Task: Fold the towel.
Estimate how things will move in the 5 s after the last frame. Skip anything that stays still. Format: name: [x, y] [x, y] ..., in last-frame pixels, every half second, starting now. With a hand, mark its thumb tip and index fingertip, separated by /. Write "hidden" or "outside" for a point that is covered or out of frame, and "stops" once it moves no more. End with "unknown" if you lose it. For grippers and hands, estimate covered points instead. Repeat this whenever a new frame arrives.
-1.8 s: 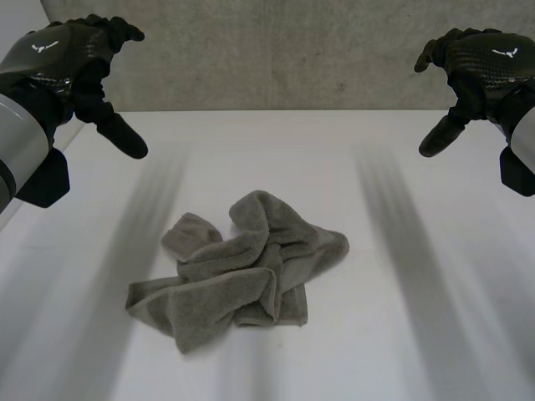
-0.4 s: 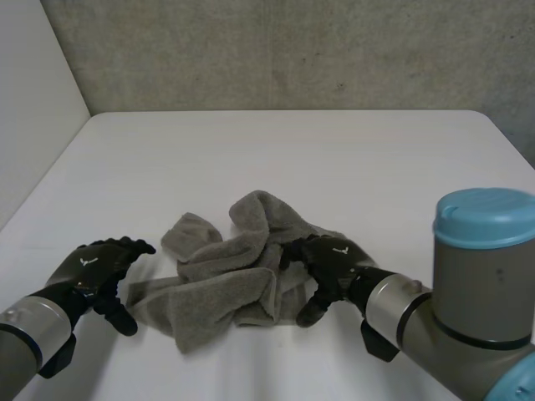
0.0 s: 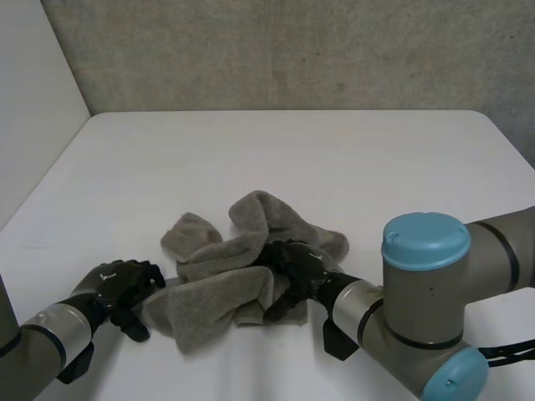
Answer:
gray towel: [238, 269] [247, 215] [267, 213] [255, 95] [254, 181] [255, 211] [254, 209] [251, 209] [249, 206] [263, 221] [280, 240]
left robot hand: [145, 337]/[163, 286] [139, 215]/[146, 197] [131, 162]/[137, 146] outside [134, 226]/[139, 213] [124, 224]/[128, 212] [112, 220]/[115, 207] [102, 214]/[106, 203] [98, 214]/[101, 202] [107, 207]/[110, 194] [119, 196]/[123, 185]
right robot hand: [267, 318]/[255, 264] [313, 155]/[300, 128] [359, 158]/[337, 141] outside [339, 248]/[319, 239] [357, 234]/[347, 212] [346, 285]/[339, 232] [346, 278]/[338, 252] [350, 261]/[345, 248] [383, 226]/[375, 217] [423, 185]/[410, 180]

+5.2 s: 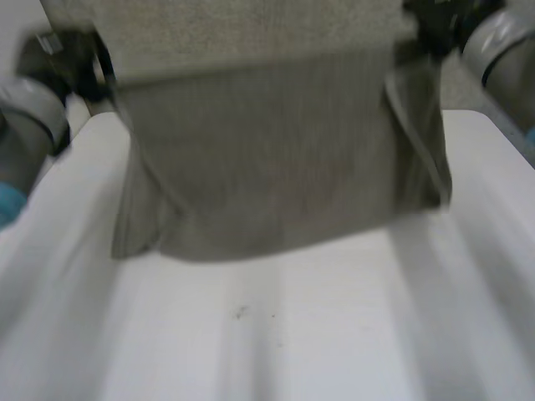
gray towel: [280, 150] [226, 124] [259, 203] [257, 203] [255, 203] [257, 200] [259, 196] [259, 133] [259, 55] [242, 102] [252, 207]
left robot hand: [107, 92]/[113, 82] [88, 134]/[92, 122] [112, 226]/[116, 216] [102, 223]/[106, 212] [92, 220]/[96, 209] [91, 213]/[96, 203] [93, 205]/[98, 195] [80, 141]/[85, 130] [65, 63]/[67, 52] [105, 169]/[110, 158] [89, 260]/[94, 248]
right robot hand: [428, 50]/[418, 38] [378, 145]/[365, 135] [379, 250]/[365, 237] [382, 255]/[371, 230] [385, 261]/[377, 222] [409, 219]/[402, 190] [440, 165]/[432, 152] [453, 105]/[445, 96] [462, 45]/[453, 36] [418, 149]/[407, 140] [423, 251]/[414, 241]

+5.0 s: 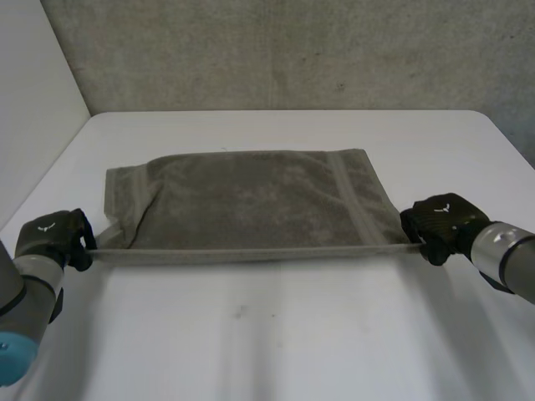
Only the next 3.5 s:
gray towel: [252, 207] [242, 228] [242, 228] [242, 228] [245, 225] [257, 225] [288, 248] [287, 238]
left robot hand: [89, 260]/[94, 248] [110, 257]/[108, 177] [90, 296]/[110, 234] [81, 311]/[108, 270] [84, 290]/[101, 270] [84, 280]/[95, 269] [94, 291]/[105, 280] [137, 207]/[145, 199]
right robot hand: [423, 251]/[414, 241] [427, 275]/[417, 265] [427, 277]/[417, 267] [426, 280]/[416, 270] [426, 279]/[417, 270] [450, 274]/[439, 265] [515, 253]/[501, 244] [441, 188]/[429, 180]

